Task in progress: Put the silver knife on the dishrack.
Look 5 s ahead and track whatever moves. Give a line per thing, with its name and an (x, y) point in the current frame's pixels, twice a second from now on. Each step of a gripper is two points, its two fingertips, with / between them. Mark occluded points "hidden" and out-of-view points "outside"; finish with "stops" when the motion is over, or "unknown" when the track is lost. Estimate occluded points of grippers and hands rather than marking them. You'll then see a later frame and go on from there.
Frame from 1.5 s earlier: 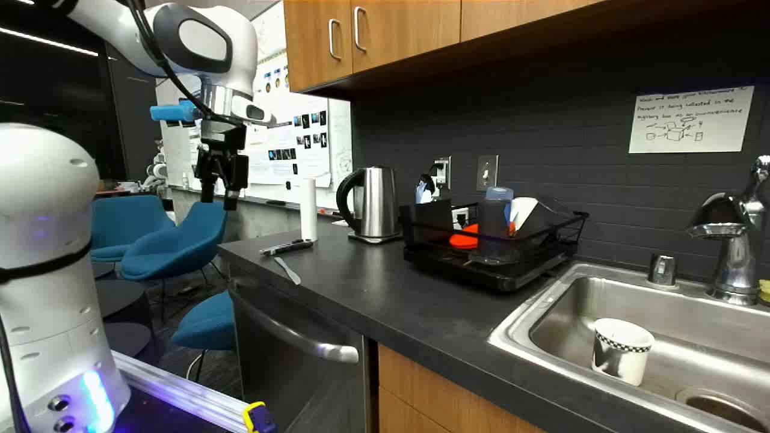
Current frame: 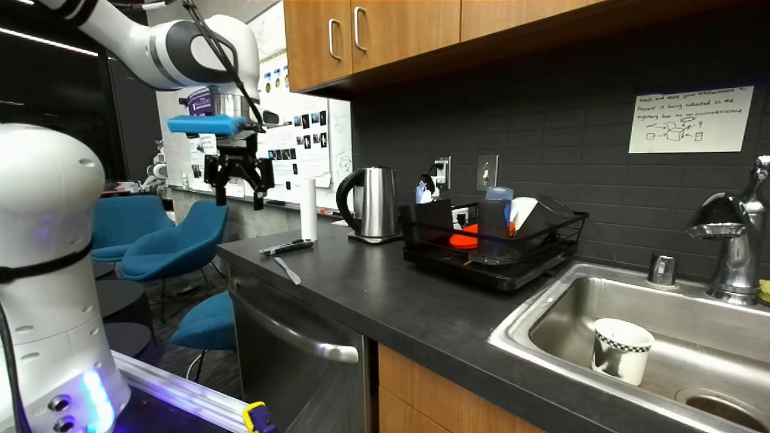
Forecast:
gripper: (258, 211)/(224, 207) (271, 219)/(231, 218) (281, 226)/(242, 228) (282, 227)/(242, 229) (281, 229)/(242, 230) (283, 240)/(244, 242) (291, 244)/(254, 248) (293, 249)/(258, 253) (287, 255)/(254, 259) (285, 256)/(253, 261) (291, 256)/(260, 262)

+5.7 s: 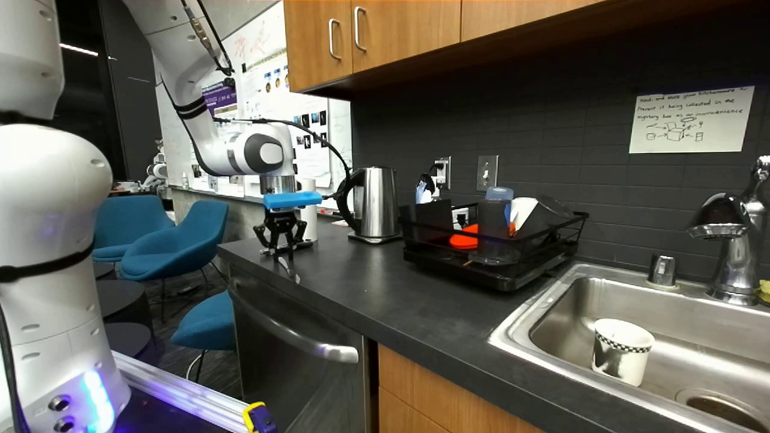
silver knife: (288, 271) (294, 265) (301, 258) (313, 238) (325, 217) (339, 197) (356, 184) (370, 182) (379, 182) (382, 184) (386, 186)
gripper: (291, 259)/(278, 262) (288, 260)/(282, 261) (292, 248)/(286, 249) (298, 225)/(291, 226) (309, 204)/(303, 206) (323, 181)/(317, 183) (338, 170)/(332, 173) (348, 165)/(343, 168) (355, 162)/(350, 166) (359, 163)/(353, 167) (363, 162)/(358, 166)

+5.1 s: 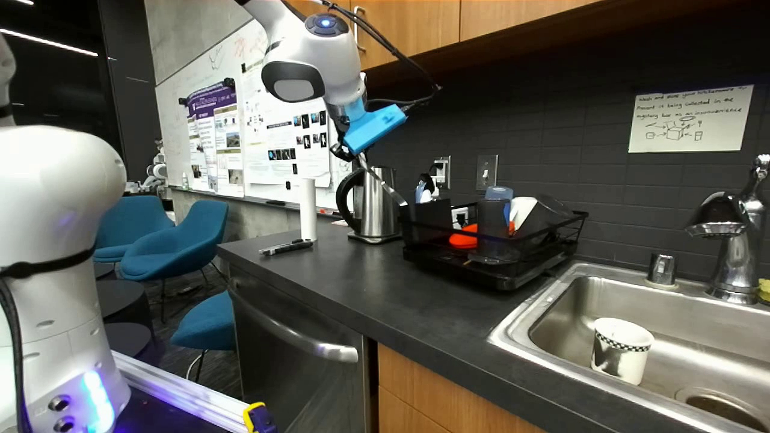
silver knife: (386, 186) (392, 192) (395, 196) stops
gripper: (364, 162)/(359, 166) (372, 165)/(366, 169) (381, 172)/(375, 175) (383, 172)/(377, 176) (390, 171)/(375, 180) (390, 173)/(365, 186) (385, 179)/(357, 193) (373, 178)/(341, 192) (348, 172)/(312, 180) (322, 174)/(284, 175) (309, 173)/(274, 173)

